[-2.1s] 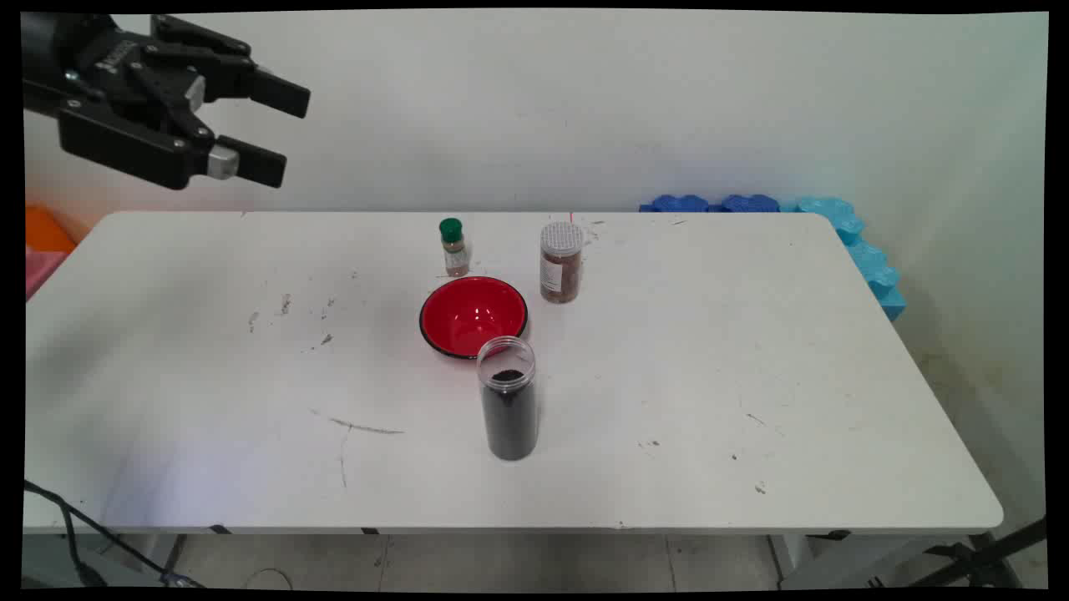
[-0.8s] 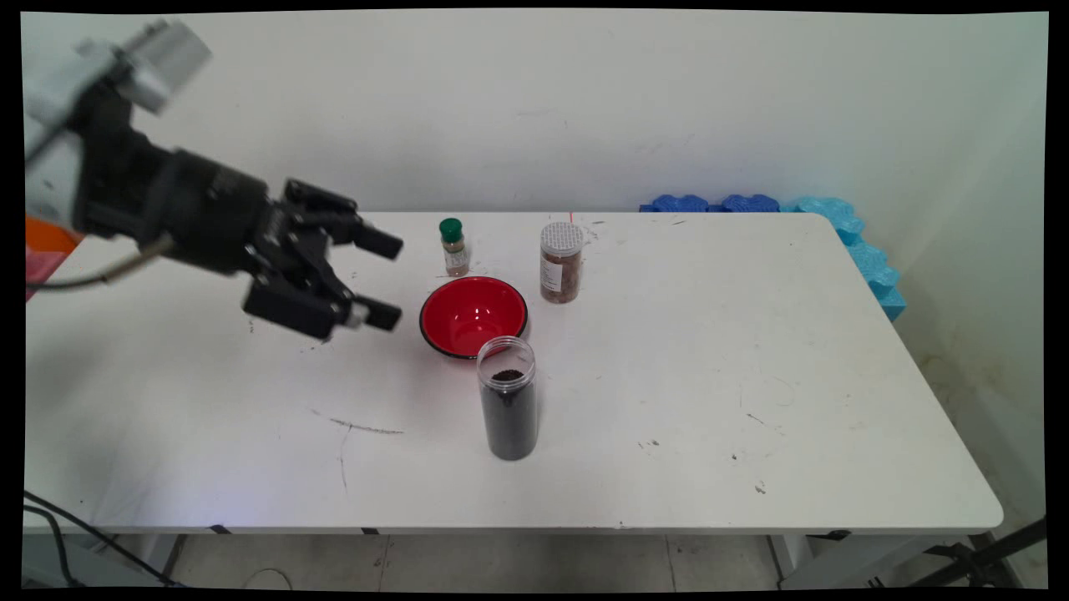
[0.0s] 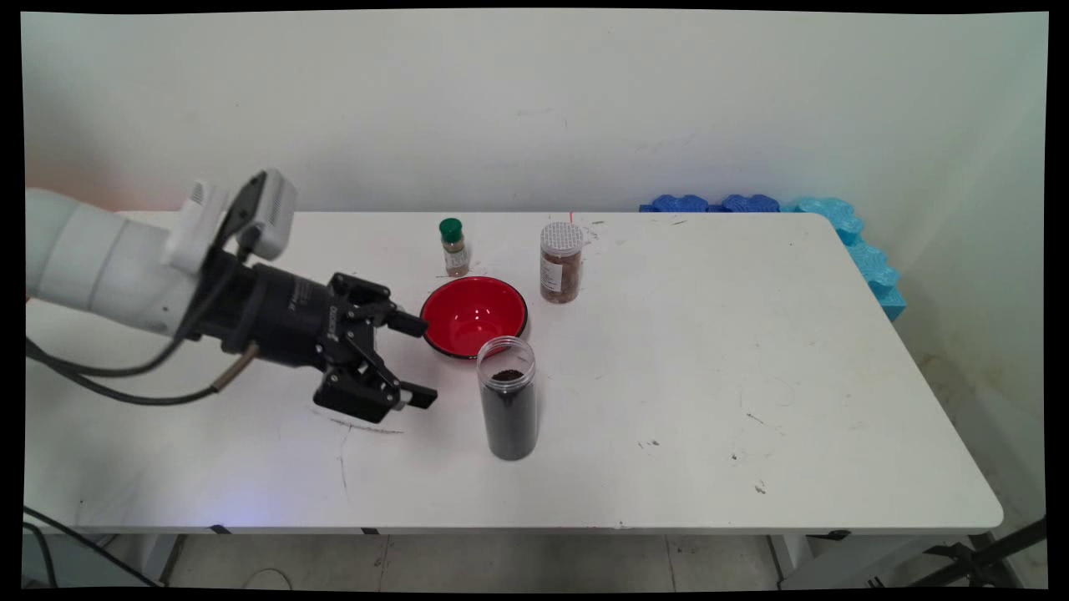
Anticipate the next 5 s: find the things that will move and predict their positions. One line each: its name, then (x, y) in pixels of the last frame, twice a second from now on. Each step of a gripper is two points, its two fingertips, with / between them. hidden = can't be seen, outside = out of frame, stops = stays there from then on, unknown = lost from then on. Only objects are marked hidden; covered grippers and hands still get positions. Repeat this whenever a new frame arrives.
clear jar of black grains: (509, 399) (509, 399) (509, 399) (509, 399) (509, 399) (509, 398) (508, 390) (506, 380) (496, 356) (488, 334) (480, 313)
black two-finger gripper: (434, 399)/(424, 329) (461, 404)/(448, 337) (486, 409)/(469, 344) (498, 410)/(481, 347) (510, 410)/(493, 350) (520, 408)/(503, 351) (521, 395)/(505, 344) (520, 379)/(505, 334) (508, 350)/(498, 305) (500, 318)/(490, 282) (494, 288)/(482, 263)

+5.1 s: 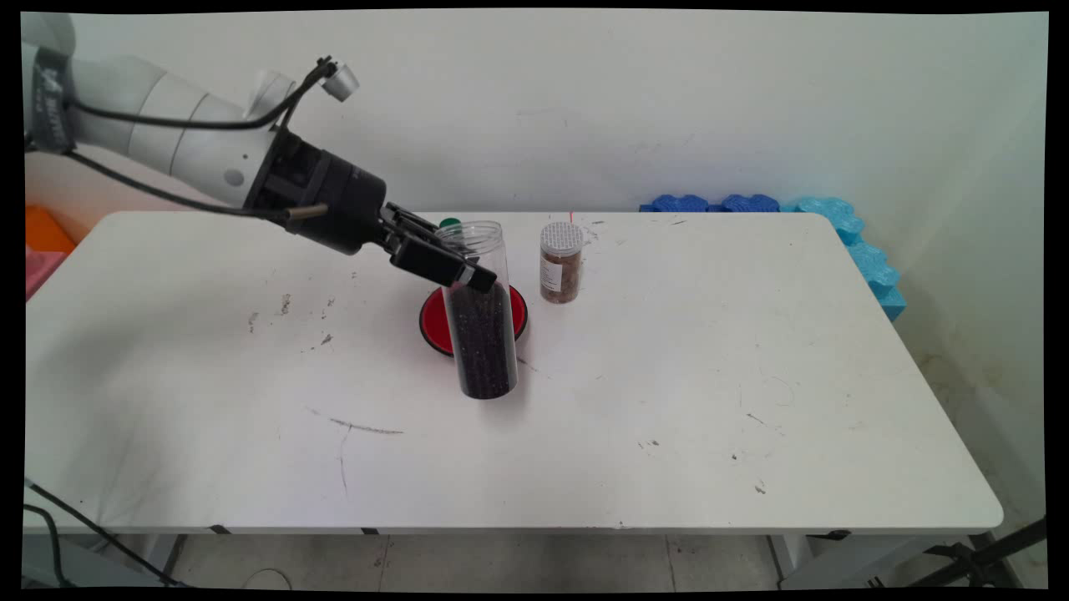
clear jar of black grains: (479, 311) (473, 318) (468, 329) (468, 338) (470, 350) (471, 359) (472, 364) (473, 363) (475, 362) (477, 360) (484, 357)
black two-finger gripper: (493, 284)/(481, 260) (488, 286)/(478, 273) (483, 294)/(470, 287) (484, 299)/(463, 298) (485, 306)/(457, 310) (486, 313)/(454, 321) (487, 316)/(452, 328) (488, 315)/(451, 329) (489, 312)/(451, 330) (490, 310)/(451, 330) (497, 307)/(457, 329)

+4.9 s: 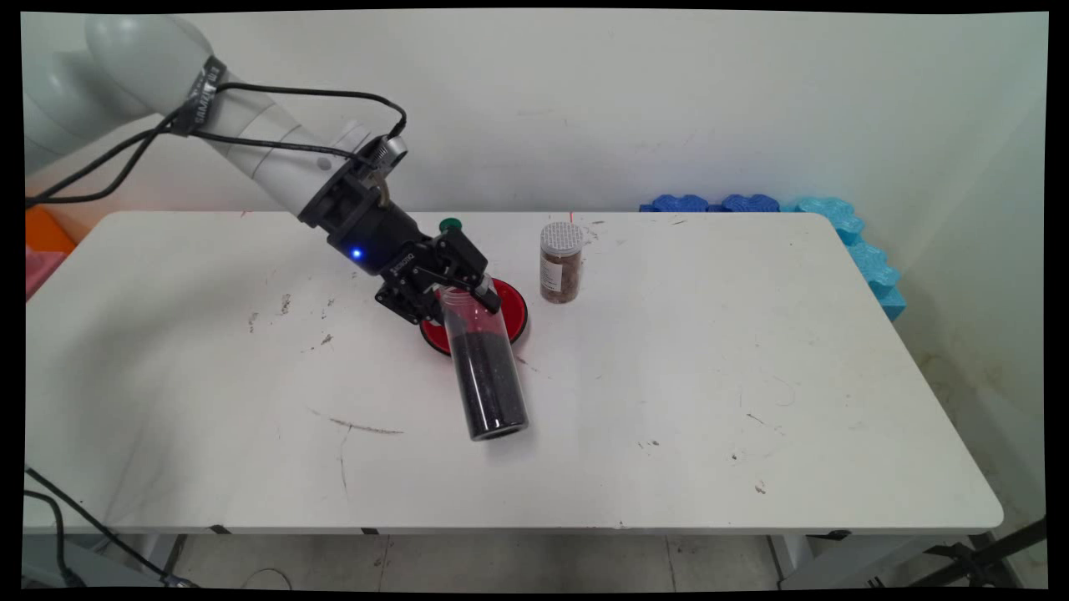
clear jar of black grains: (483, 357) (490, 355) (495, 354) (499, 351) (502, 347) (499, 345) (496, 342) (493, 339) (492, 333) (495, 325) (498, 312)
black two-finger gripper: (496, 307)/(456, 329) (503, 305)/(461, 330) (508, 304)/(465, 332) (511, 302)/(468, 332) (512, 298)/(469, 332) (508, 295)/(466, 332) (504, 292)/(463, 331) (500, 289)/(460, 330) (497, 285)/(458, 325) (496, 277)/(459, 318) (498, 263)/(463, 309)

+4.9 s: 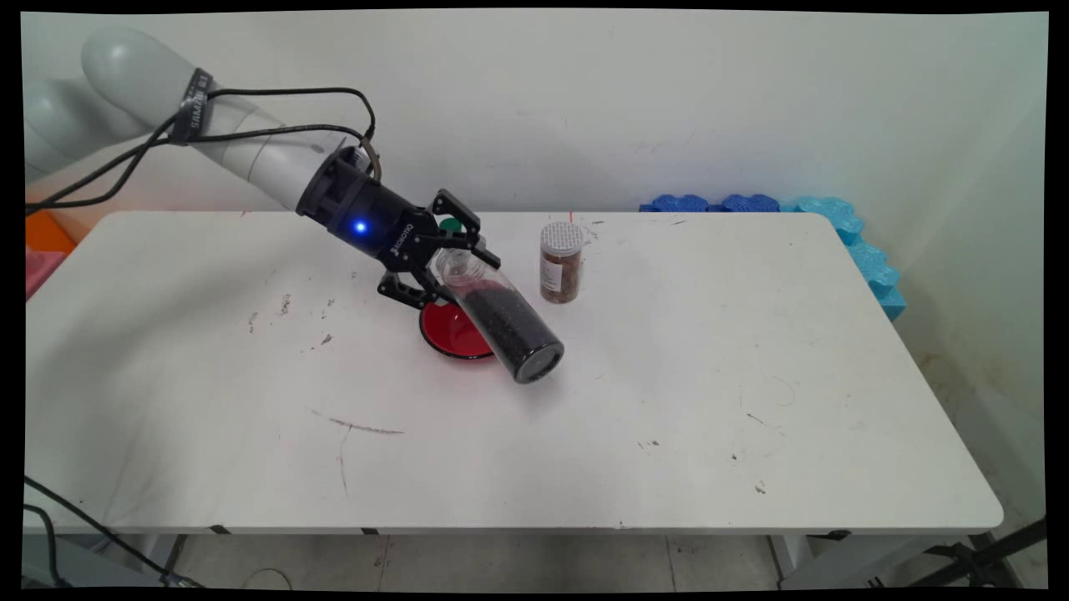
clear jar of black grains: (498, 314) (500, 307) (501, 300) (504, 296) (513, 288) (516, 282) (517, 275) (521, 267) stops
black two-finger gripper: (498, 265)/(463, 311) (498, 257)/(464, 304) (498, 252)/(464, 300) (498, 247)/(467, 297) (505, 240)/(476, 291) (507, 236)/(479, 290) (507, 232)/(481, 287) (509, 223)/(486, 280) stops

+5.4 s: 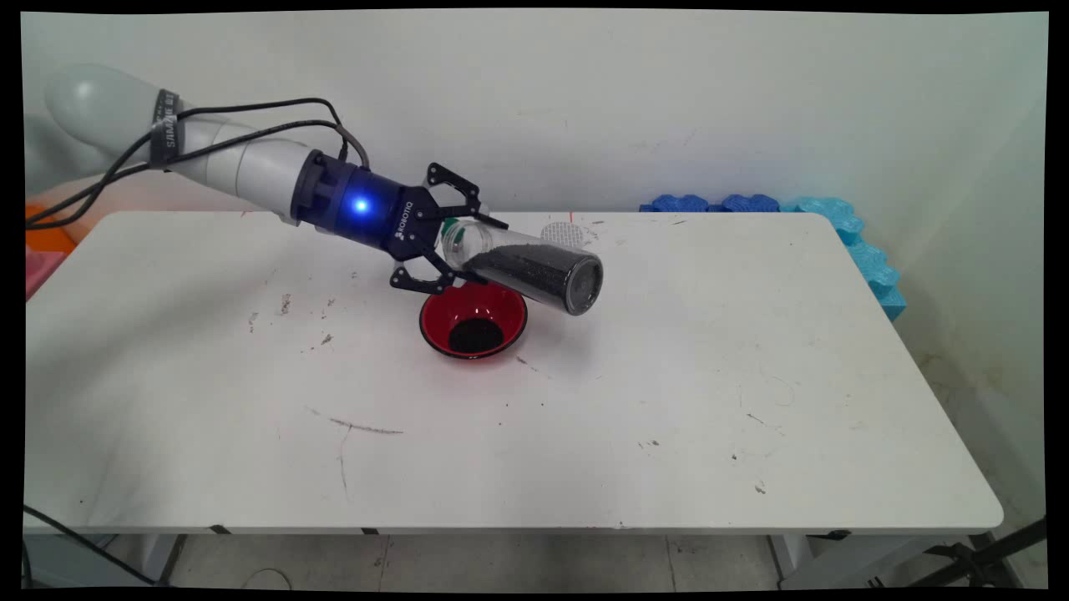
clear jar of black grains: (521, 265) (525, 261) (530, 251) (536, 245) (539, 245) (543, 244) (543, 245) (543, 250) (540, 256) (533, 273) (523, 290)
black two-finger gripper: (508, 227)/(486, 282) (511, 223)/(492, 278) (515, 215)/(499, 272) (521, 210)/(506, 267) (523, 212)/(509, 269) (526, 212)/(513, 269) (526, 214)/(513, 270) (526, 217)/(511, 274) (523, 223)/(507, 278) (519, 235)/(495, 288) (515, 247)/(486, 299)

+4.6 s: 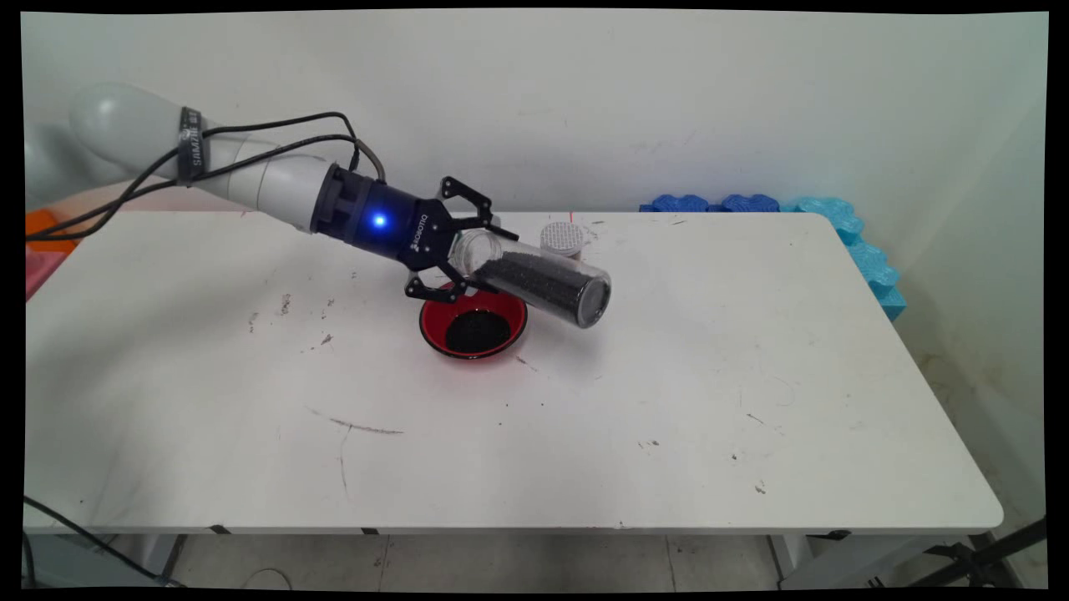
clear jar of black grains: (531, 277) (521, 293) (514, 306) (507, 312) (503, 309) (498, 305) (494, 302) (495, 283) (496, 263) (511, 238) (527, 211)
black two-finger gripper: (518, 237)/(493, 290) (513, 249)/(484, 300) (508, 258)/(476, 306) (504, 262)/(469, 306) (501, 259)/(464, 299) (498, 254)/(459, 288) (498, 250)/(458, 275) (502, 236)/(470, 247) (506, 222)/(483, 219) (522, 204)/(502, 188) (540, 184)/(522, 157)

